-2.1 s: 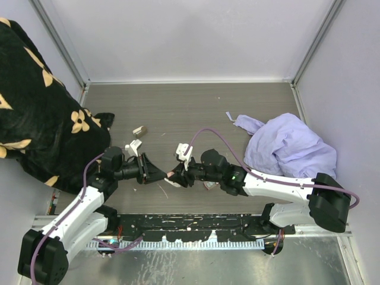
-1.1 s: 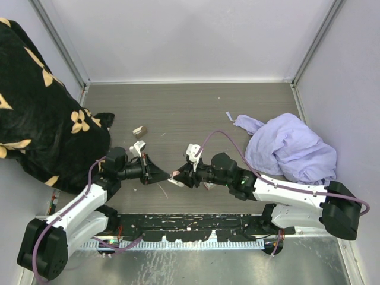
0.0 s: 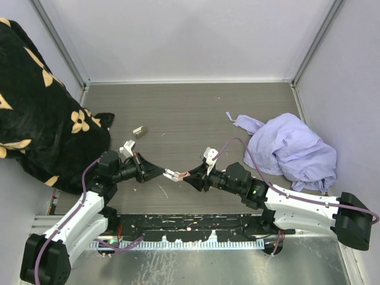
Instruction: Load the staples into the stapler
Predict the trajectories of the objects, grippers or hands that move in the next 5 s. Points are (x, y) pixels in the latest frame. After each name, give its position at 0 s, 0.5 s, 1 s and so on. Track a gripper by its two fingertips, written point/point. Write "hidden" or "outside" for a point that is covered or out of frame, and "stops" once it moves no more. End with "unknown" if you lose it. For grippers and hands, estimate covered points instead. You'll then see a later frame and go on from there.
pink and white stapler: (176, 175) (175, 174) (173, 174) (172, 176) (174, 168) (182, 155) (189, 150) (190, 150) (186, 151) stops
robot's left gripper: (164, 170)/(164, 170) (162, 170)/(162, 170) (161, 169)/(161, 168) (156, 169)/(157, 169) (161, 167)/(161, 166) (169, 154)/(169, 153) (179, 148)/(179, 148) (177, 152)/(179, 150) (170, 155)/(175, 151) (140, 130)/(155, 124) (134, 133)/(150, 131)
robot's right gripper: (184, 177)/(187, 172) (185, 181)/(188, 176) (186, 190)/(193, 180) (182, 173)/(193, 160) (177, 164)/(191, 153) (197, 149)/(214, 145) (202, 147)/(219, 144) (203, 146)/(219, 144) (203, 146)/(219, 144) (203, 145)/(219, 142) (201, 149)/(217, 145)

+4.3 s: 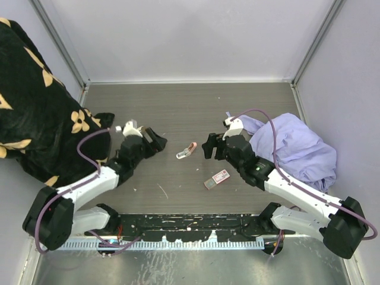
beige stapler: (140, 132) (140, 132) (140, 132) (140, 131) (145, 130) (149, 134) (150, 139) (150, 139) (149, 139) (154, 144) (165, 150)
robot's left gripper: (151, 146)/(165, 139) (135, 136)/(151, 134) (131, 127)/(147, 125) (131, 127)/(146, 127) (136, 129)/(148, 130) (133, 139)/(145, 138) (145, 137)/(160, 136) (145, 137)/(159, 137) (145, 138)/(152, 138) (149, 144)/(155, 143) (162, 150)/(167, 152)
robot's right gripper: (203, 145)/(220, 143) (201, 148)/(217, 145) (201, 150)/(217, 146) (201, 150)/(217, 146) (201, 150)/(217, 146) (202, 150)/(217, 146) (202, 150)/(218, 146) (203, 150)/(219, 147) (203, 151)/(219, 147) (192, 153)/(206, 151) (166, 155)/(178, 152)

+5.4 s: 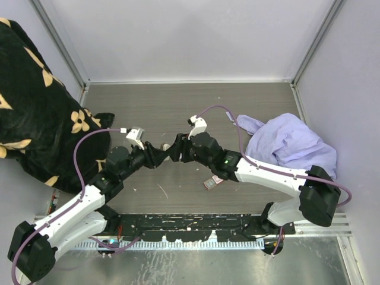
beige stapler: (166, 151) (166, 153) (167, 153) hidden (179, 175) (174, 184) (171, 185) (171, 185) (171, 185) (172, 185) (175, 187)
robot's left gripper: (164, 151)/(168, 152) (164, 151)/(169, 153) (164, 151)/(169, 153) (155, 152)/(169, 156) (130, 159)/(148, 154) (124, 169)/(141, 160) (130, 172)/(146, 165) (155, 180)/(166, 176) (160, 183)/(170, 180) (164, 185)/(169, 183) (169, 187)/(172, 186)
robot's right gripper: (168, 150)/(178, 148) (164, 145)/(175, 143) (162, 147)/(168, 146) (168, 149)/(173, 147) (172, 174)/(175, 168) (167, 187)/(168, 180) (163, 181)/(172, 167) (186, 183)/(198, 180) (181, 179)/(193, 178) stops

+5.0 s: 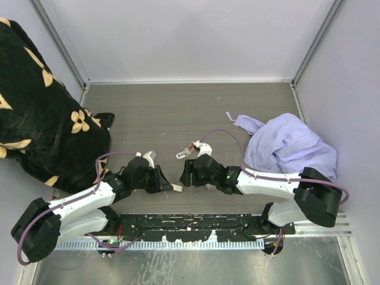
beige stapler: (175, 188) (173, 188) hidden hidden hidden (176, 176) (173, 179) stops
robot's left gripper: (169, 188)/(172, 187) (159, 189)/(170, 186) (143, 173)/(156, 168) (141, 178)/(153, 172) (142, 178)/(154, 173) (152, 183)/(160, 177) (160, 177)/(163, 172) (162, 178)/(164, 175) (163, 181)/(165, 178) stops
robot's right gripper: (181, 179)/(192, 178) (180, 191)/(190, 184) (167, 193)/(178, 180) (168, 196)/(173, 181) (172, 190)/(173, 184) (174, 181)/(177, 176) (170, 182)/(172, 177) stops

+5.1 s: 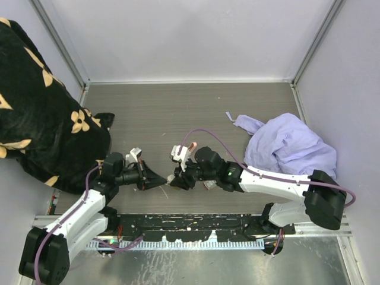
beige stapler: (174, 181) (174, 179) (172, 175) (170, 169) (167, 167) (162, 164) stops
robot's left gripper: (165, 181)/(166, 181) (165, 178)/(165, 178) (160, 172)/(160, 172) (157, 169)/(157, 168) (152, 166)/(152, 166) (146, 166)/(147, 165) stops
robot's right gripper: (171, 182)/(173, 177) (173, 179)/(175, 174) (178, 177)/(180, 172) (183, 183)/(189, 173) (187, 171)/(199, 163) (178, 160)/(190, 158) (173, 161)/(180, 160) (172, 159)/(177, 159) stops

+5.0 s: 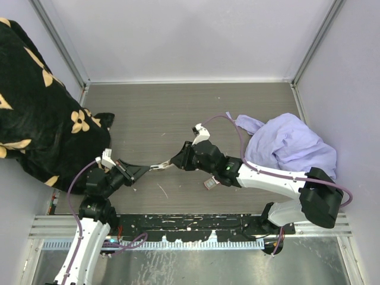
beige stapler: (163, 165) (175, 165) (185, 166) (192, 165) stops
robot's left gripper: (147, 168)/(148, 167) (145, 174)/(150, 168) (145, 176)/(150, 170) (145, 177)/(151, 171) (145, 178)/(151, 172) (145, 178)/(151, 172) (144, 178)/(151, 172) (140, 170)/(152, 165) (153, 158)/(166, 156) (146, 151)/(160, 151) (143, 154)/(158, 154)
robot's right gripper: (172, 159)/(176, 159) (182, 158)/(186, 158) (193, 159)/(196, 159) (200, 157)/(203, 157) (200, 155)/(203, 155) (199, 155)/(204, 155) (197, 152)/(207, 151) (207, 157)/(217, 157) (218, 173)/(229, 176) (217, 175)/(229, 178) (213, 173)/(225, 176)

